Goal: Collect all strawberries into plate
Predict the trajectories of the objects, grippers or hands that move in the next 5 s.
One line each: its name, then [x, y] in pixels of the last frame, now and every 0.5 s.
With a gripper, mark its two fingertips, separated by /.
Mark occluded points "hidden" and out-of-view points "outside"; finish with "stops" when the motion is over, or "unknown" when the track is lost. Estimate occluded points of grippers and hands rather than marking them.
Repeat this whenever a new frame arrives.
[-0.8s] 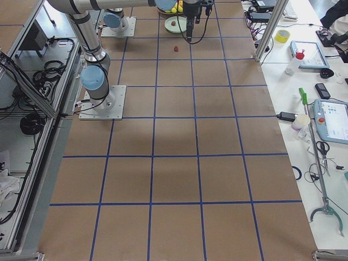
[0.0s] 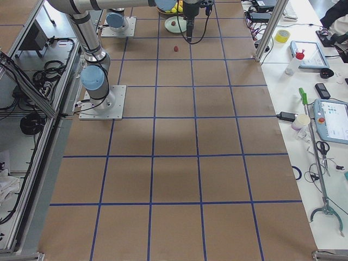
red strawberry: [176, 48] [176, 48] [176, 48] [176, 48] [176, 48] [176, 48] [176, 48] [176, 48] [180, 44] [184, 39] [183, 27]
red strawberry: [185, 18] [182, 22] [179, 25] [179, 27] [179, 28] hidden hidden hidden hidden [179, 28] [179, 28]
robot's left gripper: [185, 17]/[184, 20] [181, 21]/[181, 24] [181, 17]/[183, 24] [183, 18]/[186, 26] [182, 30]/[187, 37] [177, 40]/[182, 47] [174, 43]/[179, 49] [173, 46]/[177, 51] [174, 48]/[176, 51] [183, 39]/[185, 41] [187, 18]/[188, 21]

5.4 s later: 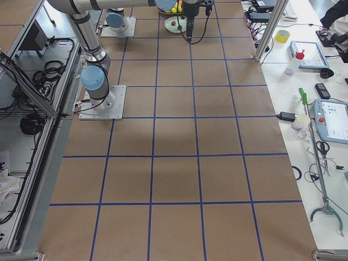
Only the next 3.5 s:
red strawberry: [183, 17] [184, 21] [184, 24] stops
robot's left gripper: [181, 16]/[182, 19] [176, 19]/[177, 22] [182, 11]/[186, 19] outside/[196, 5] outside outside outside outside

